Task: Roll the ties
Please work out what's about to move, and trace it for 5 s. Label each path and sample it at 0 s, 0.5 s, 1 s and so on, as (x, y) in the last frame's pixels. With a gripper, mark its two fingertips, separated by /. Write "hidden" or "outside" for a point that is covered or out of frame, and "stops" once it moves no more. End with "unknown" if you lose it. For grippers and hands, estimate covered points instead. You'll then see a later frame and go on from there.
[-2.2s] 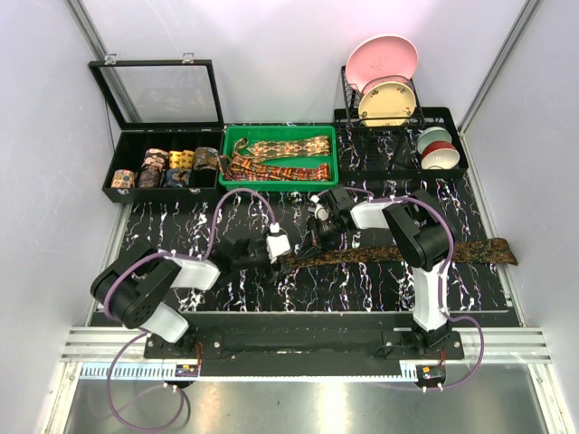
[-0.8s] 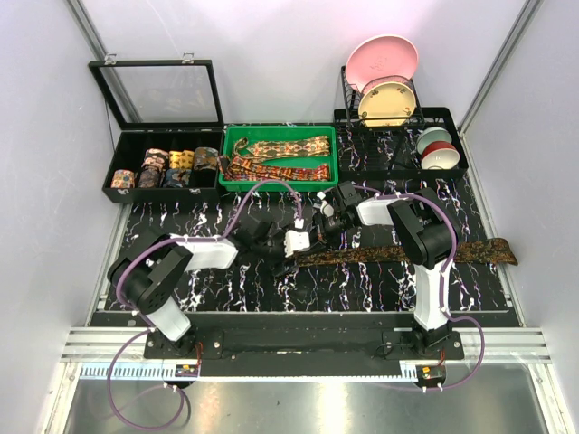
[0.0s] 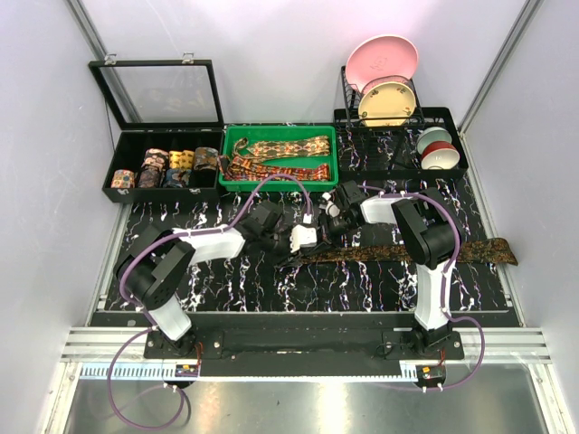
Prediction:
right gripper: (307, 250)/(312, 254) (309, 246)/(317, 252) (309, 246)/(318, 252) (310, 246)/(318, 252) (312, 248)/(319, 253) (313, 250)/(319, 253) (313, 250)/(318, 253) (313, 250)/(318, 253) (313, 250)/(318, 253) (325, 237)/(334, 245) (323, 239)/(332, 247)

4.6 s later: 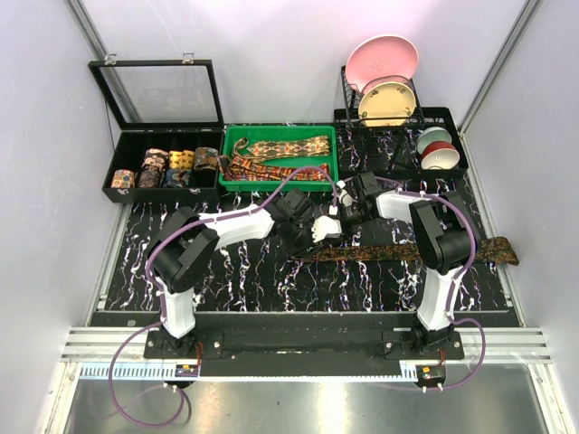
right gripper: (327, 235)/(337, 243) (322, 240)/(331, 248) (319, 249)/(324, 253) stops

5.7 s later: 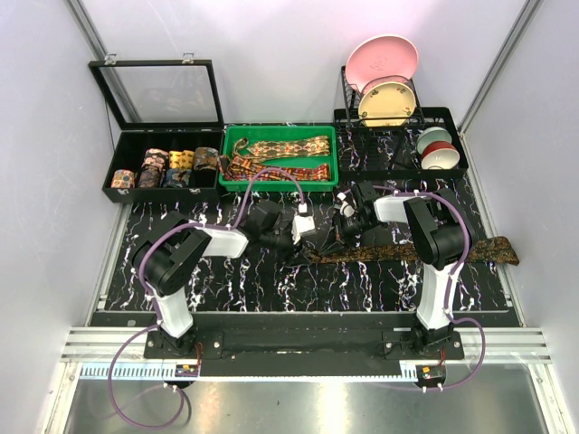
left gripper: (301, 265)/(309, 248) (305, 262)/(312, 250) (312, 260)/(318, 250) (314, 258)/(322, 249) (314, 257)/(323, 249) (311, 257)/(321, 248) (307, 259)/(317, 249) (304, 259)/(313, 251) stops
right gripper: (321, 250)/(326, 253) (321, 250)/(326, 253) (324, 250)/(328, 252) (333, 243)/(342, 250) (336, 244)/(346, 250) (332, 249)/(340, 254) (328, 249)/(335, 254) (327, 250)/(335, 254) (327, 259)/(333, 262) (328, 259)/(333, 262) (331, 250)/(340, 255)

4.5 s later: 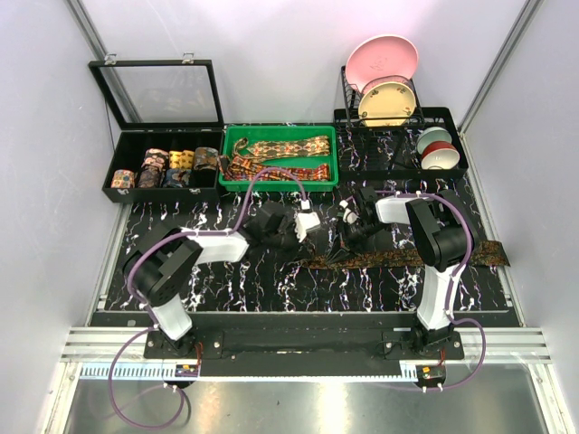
right gripper: (327, 259)/(333, 262) (331, 250)/(340, 256) (334, 241)/(347, 249) (331, 247)/(341, 253) (327, 254)/(334, 258) stops

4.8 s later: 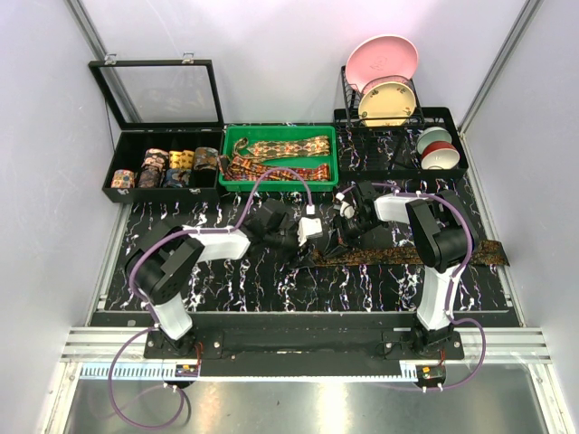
left gripper: (302, 268)/(313, 251) (310, 263)/(318, 251) (314, 262)/(322, 251) (316, 261)/(324, 251) (317, 259)/(326, 250) (317, 259)/(326, 250) (317, 259)/(326, 250) (312, 261)/(323, 249) (304, 265)/(317, 249) (316, 262)/(326, 251) (319, 261)/(327, 251)
right gripper: (324, 255)/(329, 258) (325, 254)/(330, 257) (328, 252)/(333, 255) (337, 244)/(346, 250) (345, 235)/(356, 244) (344, 238)/(355, 246) (342, 241)/(352, 248) (335, 252)/(341, 254) (333, 253)/(339, 256) (334, 253)/(339, 256) (335, 248)/(342, 252)

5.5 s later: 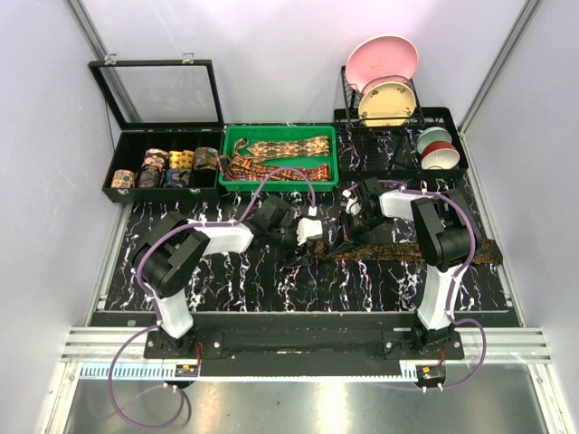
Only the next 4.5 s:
brown patterned tie: (409, 251) (409, 251) (410, 251) (412, 251) (414, 250) (418, 248) (422, 245) (424, 243) (424, 244) (423, 252)
left gripper: (301, 263)/(312, 246) (305, 263)/(315, 246) (312, 260)/(319, 247) (317, 258)/(324, 246) (321, 256)/(329, 245) (325, 253)/(334, 242) (329, 249)/(337, 239) (332, 245)/(341, 237) (332, 247)/(341, 238) (332, 258)/(342, 249)
right gripper: (329, 251)/(335, 254) (329, 251)/(335, 254) (329, 251)/(335, 254) (333, 248)/(338, 251) (336, 245)/(342, 248) (344, 238)/(351, 243) (353, 232)/(363, 237) (365, 226)/(376, 232) (367, 227)/(377, 233) (366, 239)/(374, 244)

